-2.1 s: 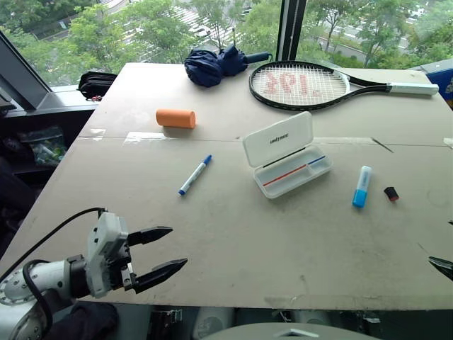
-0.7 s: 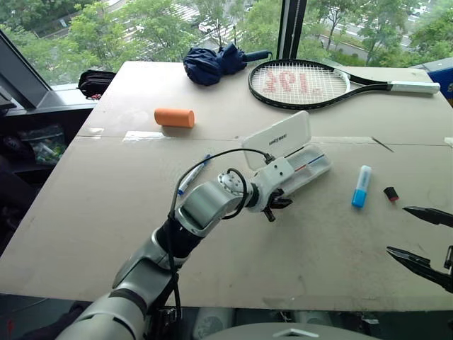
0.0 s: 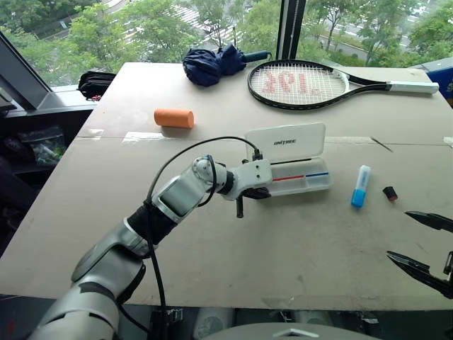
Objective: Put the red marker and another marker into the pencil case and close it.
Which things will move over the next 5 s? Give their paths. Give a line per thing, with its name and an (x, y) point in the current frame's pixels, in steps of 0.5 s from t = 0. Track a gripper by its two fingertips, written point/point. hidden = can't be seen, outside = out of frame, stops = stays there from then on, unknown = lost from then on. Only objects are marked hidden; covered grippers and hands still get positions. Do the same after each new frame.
white plastic pencil case: (290, 161) (290, 167) (284, 169) (285, 169) (285, 169) (285, 169) (285, 169) (283, 170) (282, 170) (283, 171) (275, 170)
white marker with blue cap: (195, 175) hidden (195, 175) hidden (195, 174) (219, 176) (264, 180) (273, 182) (273, 181) (275, 182) (267, 181)
light blue highlighter: (362, 187) (362, 187) (362, 187) (362, 187) (362, 187) (362, 187) (362, 187) (360, 186) (357, 184) (345, 178) (291, 176)
small black and red cap: (391, 194) (391, 194) (391, 194) (391, 194) (391, 194) (391, 194) (391, 194) (391, 194) hidden hidden (381, 191)
left gripper: (268, 191)/(271, 195) (260, 195)/(263, 200) (250, 188)/(256, 202) (218, 172)/(231, 191) (189, 172)/(203, 178) (218, 175)/(223, 179) (261, 176)/(266, 183) (266, 177)/(269, 190) (254, 182)/(258, 211) (251, 202)/(259, 236) (206, 204)/(212, 233)
right gripper: (405, 212)/(386, 252) (402, 220)/(384, 259) (397, 212)/(378, 252) (375, 208)/(359, 251) (354, 207)/(340, 254) (360, 209)/(344, 255) (385, 219)/(362, 259) (388, 219)/(364, 243) (364, 198)/(347, 196) (352, 183)/(341, 188) (301, 170)/(298, 186)

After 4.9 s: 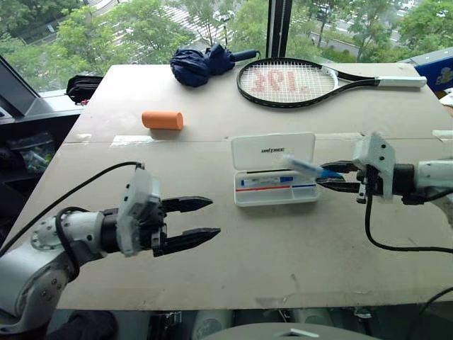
white plastic pencil case: (275, 170) (277, 170) (280, 171) (281, 171) (281, 171) (281, 171) (281, 171) (280, 171) (277, 174) (278, 188) (284, 189)
light blue highlighter: (313, 169) (284, 183) (274, 193) (270, 197) (270, 197) (270, 197) (270, 197) (270, 197) (267, 197) hidden hidden
small black and red cap: hidden hidden hidden (388, 192) (388, 191) (327, 190) (316, 192) (312, 191) (310, 191) hidden hidden
left gripper: (213, 202)/(221, 230) (201, 209)/(208, 238) (196, 214)/(203, 245) (216, 213)/(221, 248) (225, 218)/(230, 253) (222, 217)/(228, 252) (221, 229)/(229, 270) (215, 234)/(223, 276) (211, 232)/(222, 274) (217, 225)/(228, 266) (193, 217)/(206, 241)
right gripper: (320, 166)/(316, 181) (291, 173)/(291, 193) (279, 177)/(281, 202) (355, 172)/(341, 190) (384, 181)/(377, 188) (322, 186)/(320, 192) (314, 187)/(312, 195) (314, 169)/(314, 179) (297, 137)/(294, 140) (294, 178)/(292, 183) (340, 198)/(335, 216)

